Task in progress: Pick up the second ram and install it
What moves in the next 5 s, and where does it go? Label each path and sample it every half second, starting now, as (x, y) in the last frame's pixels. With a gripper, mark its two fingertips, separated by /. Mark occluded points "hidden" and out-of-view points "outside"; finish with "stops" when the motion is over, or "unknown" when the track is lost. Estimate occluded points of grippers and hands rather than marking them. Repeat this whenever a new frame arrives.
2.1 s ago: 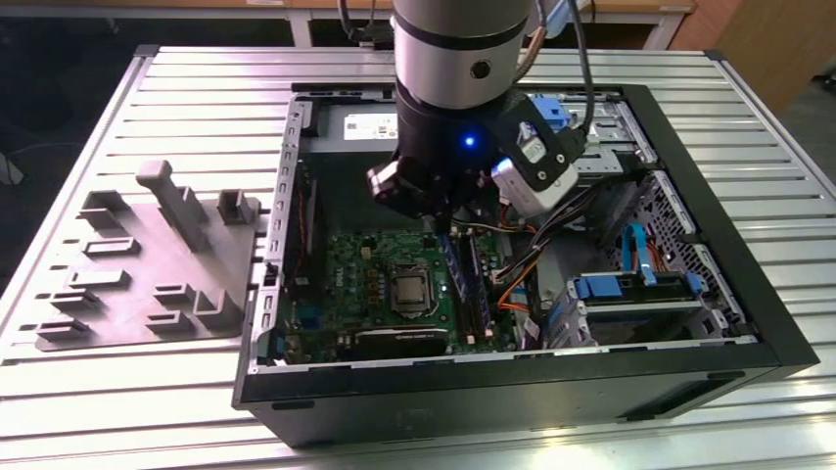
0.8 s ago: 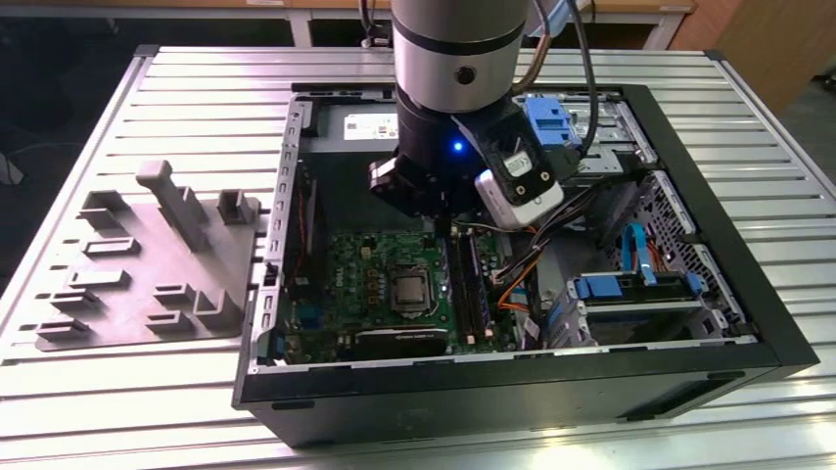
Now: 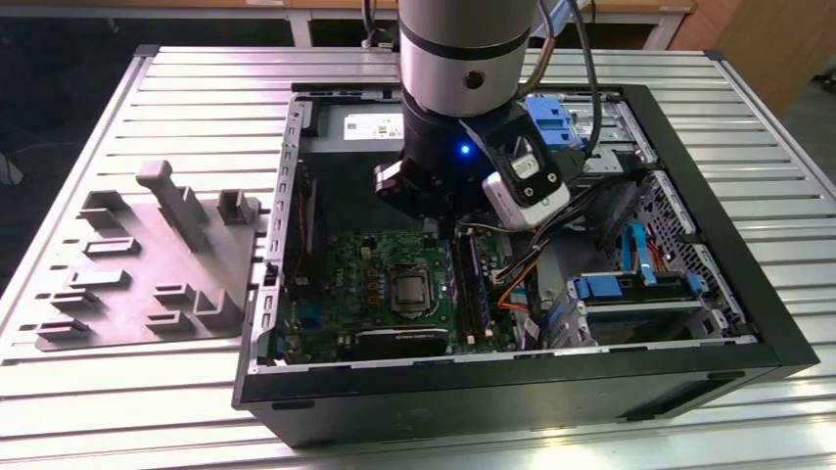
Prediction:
RAM stick: (448, 251) (451, 253) (453, 255) (458, 255) (460, 255) (461, 255) (463, 257) (466, 258) stops
gripper: (447, 236)/(445, 236) (448, 238)/(446, 238) (450, 240)/(448, 240) (455, 240)/(454, 240) (459, 240)/(457, 240) (459, 241)/(457, 241) (460, 242)/(458, 242) (465, 243)/(463, 243) stops

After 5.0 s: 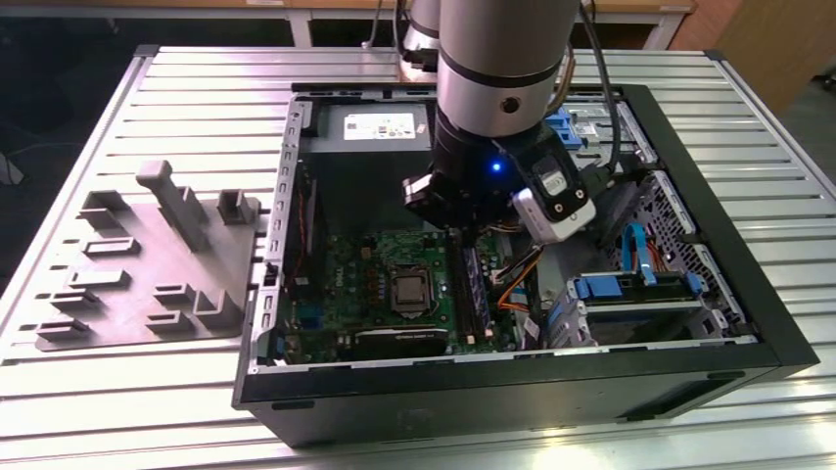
gripper: (468, 244)/(467, 244) (469, 245)/(467, 245) (470, 246)/(468, 246) (471, 247)/(469, 247) (470, 249)/(469, 249) (469, 253)/(468, 253) (469, 254)/(468, 254) (469, 255)/(467, 255) stops

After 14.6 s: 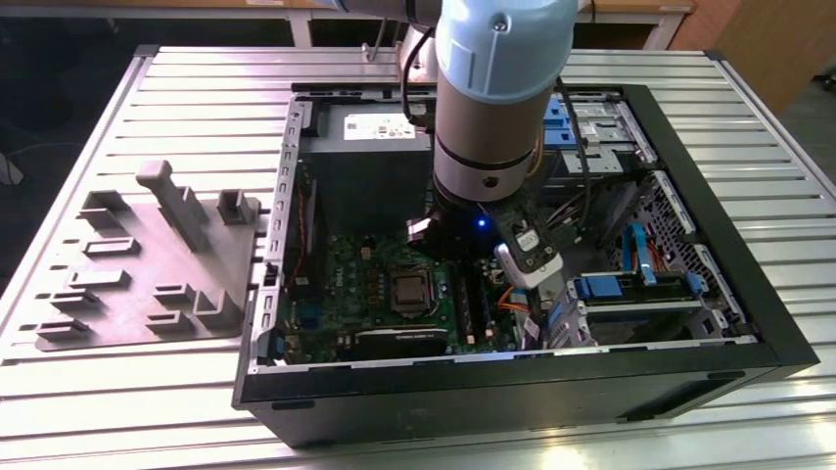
gripper: (464, 272)/(463, 272) (464, 272)/(463, 272) (465, 272)/(462, 272) (467, 272)/(459, 272) (469, 264)/(461, 265) (470, 259)/(462, 260) stops

